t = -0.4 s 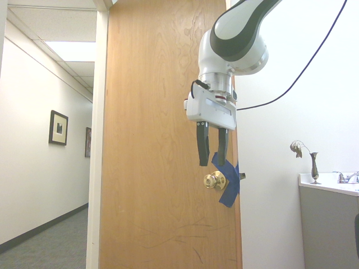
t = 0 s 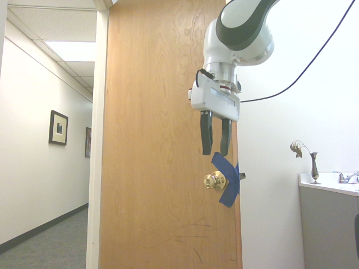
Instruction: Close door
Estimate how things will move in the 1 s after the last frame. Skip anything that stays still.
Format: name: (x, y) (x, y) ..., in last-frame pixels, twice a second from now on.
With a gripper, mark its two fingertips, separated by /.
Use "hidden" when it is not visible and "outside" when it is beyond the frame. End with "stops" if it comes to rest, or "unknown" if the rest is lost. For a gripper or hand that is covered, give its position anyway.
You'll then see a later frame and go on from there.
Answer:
robot gripper: (206, 154)/(224, 155) (225, 136)/(245, 140) (247, 132)/(268, 136)

